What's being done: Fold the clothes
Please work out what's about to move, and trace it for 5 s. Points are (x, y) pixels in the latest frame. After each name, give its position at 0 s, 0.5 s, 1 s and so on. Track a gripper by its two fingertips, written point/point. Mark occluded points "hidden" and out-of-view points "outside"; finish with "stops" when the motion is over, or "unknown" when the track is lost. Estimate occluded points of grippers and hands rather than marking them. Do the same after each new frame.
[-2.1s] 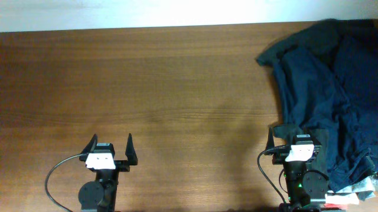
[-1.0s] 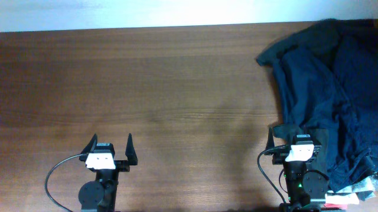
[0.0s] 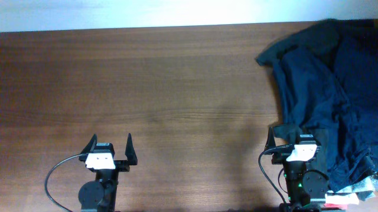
navy blue shorts: (332, 107) (332, 107) (332, 107) (328, 107) (325, 107) (325, 108) (325, 108) (314, 104) (267, 93) (263, 98) (263, 98)
robot's left gripper: (97, 135)/(129, 135) (101, 120)/(133, 121) (100, 114)/(132, 116) (99, 112)/(132, 113) (99, 112)/(132, 114) (99, 112)/(132, 113) (99, 112)/(132, 113) (99, 111)/(132, 112) (99, 110)/(131, 111) (134, 117)/(160, 118) (209, 141)/(231, 138)
robot's right gripper: (271, 128)/(302, 128) (277, 124)/(310, 124) (317, 140)/(335, 153) (303, 143)/(304, 144) (289, 144)/(295, 149) (261, 148)/(266, 150) (256, 92)/(273, 91) (270, 96)/(270, 96) (172, 76)/(190, 62) (275, 84)/(307, 86) (291, 86)/(322, 94)

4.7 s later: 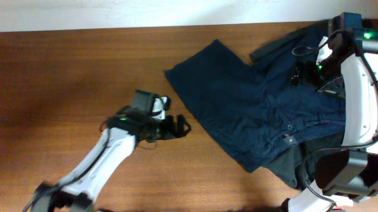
navy blue shorts: (263, 99) (262, 98) (186, 91) (188, 91) (139, 102) (134, 101) (133, 101) (133, 101) (132, 102) (140, 97) (183, 111)
robot's left gripper: (169, 133)/(192, 129) (233, 147)/(243, 145) (120, 94)/(122, 92) (154, 133)/(172, 119) (80, 115)/(89, 104) (87, 153)/(109, 131) (97, 189)/(110, 161) (91, 180)/(100, 155) (98, 168)/(98, 167) (107, 162)/(108, 161) (134, 167)/(135, 166)
robot's right gripper: (291, 86)/(323, 93) (291, 86)/(322, 94) (291, 86)/(322, 94) (291, 86)/(322, 94) (285, 87)/(316, 96) (238, 115)/(263, 127) (214, 127)/(238, 140) (211, 128)/(234, 142) (211, 134)/(234, 146) (234, 116)/(234, 116) (295, 125)/(295, 126)

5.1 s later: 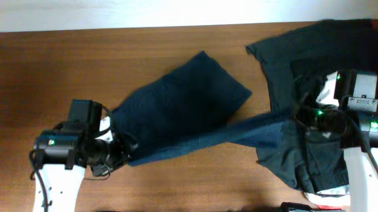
navy blue shorts: (191, 114) (187, 106) (182, 101) (177, 101) (179, 103) (171, 108) (157, 114) (168, 114) (185, 114) (188, 114) (190, 114)
robot's left gripper: (130, 160)/(131, 159) (122, 130)/(123, 129) (109, 116)/(120, 97) (109, 137)/(125, 115) (132, 134)/(135, 132) (109, 113)/(109, 113) (111, 108)/(111, 108) (147, 100)/(147, 100) (192, 100)/(192, 100) (176, 72)/(192, 71) (149, 85)/(165, 81)
robot's right gripper: (294, 109)/(294, 109) (245, 58)/(245, 58) (216, 51)/(239, 50) (236, 102)/(248, 101) (243, 83)/(263, 81) (198, 109)/(200, 108) (157, 136)/(164, 132) (212, 119)/(221, 118) (212, 124)/(220, 122) (239, 99)/(257, 100) (204, 114)/(205, 114)

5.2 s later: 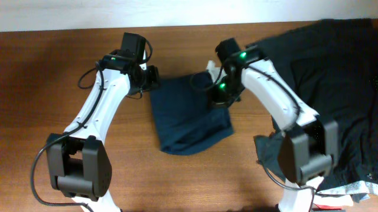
navy blue shorts: (190, 114) (219, 119) (228, 121) (237, 122) (232, 124) (217, 116) (159, 96) (96, 86) (80, 86) (64, 87) (56, 87)
robot's left gripper: (143, 87)/(159, 83) (142, 88)/(158, 84) (185, 77)/(202, 80) (199, 118)/(199, 118) (181, 97)/(200, 99) (205, 114)/(214, 115) (117, 90)/(117, 90) (58, 77)/(77, 73) (157, 71)/(173, 71) (116, 93)/(133, 90) (101, 97)/(118, 94)
robot's right gripper: (209, 108)/(209, 108) (280, 114)/(284, 115) (286, 104)/(306, 110) (280, 107)/(301, 113) (280, 107)/(301, 113) (280, 108)/(301, 113) (279, 108)/(301, 113) (279, 108)/(301, 113) (279, 108)/(302, 113) (279, 108)/(302, 113) (275, 107)/(304, 113)

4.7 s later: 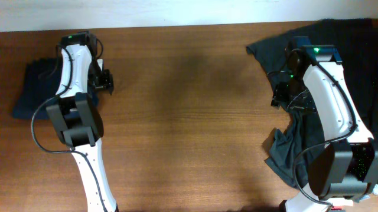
robot's left gripper: (94, 97)/(112, 93) (125, 92)/(143, 92) (128, 103)/(146, 104) (93, 118)/(129, 118) (88, 121)/(125, 120) (89, 122)/(125, 120) (89, 122)/(125, 120) (89, 122)/(125, 120) (89, 122)/(125, 121) (84, 136)/(119, 131) (97, 135)/(129, 134)
robot's right gripper: (279, 108)/(302, 113) (261, 107)/(290, 111) (267, 105)/(298, 107) (281, 132)/(316, 133) (281, 131)/(315, 133) (279, 133)/(313, 133) (267, 127)/(298, 125) (264, 130)/(296, 126) stops

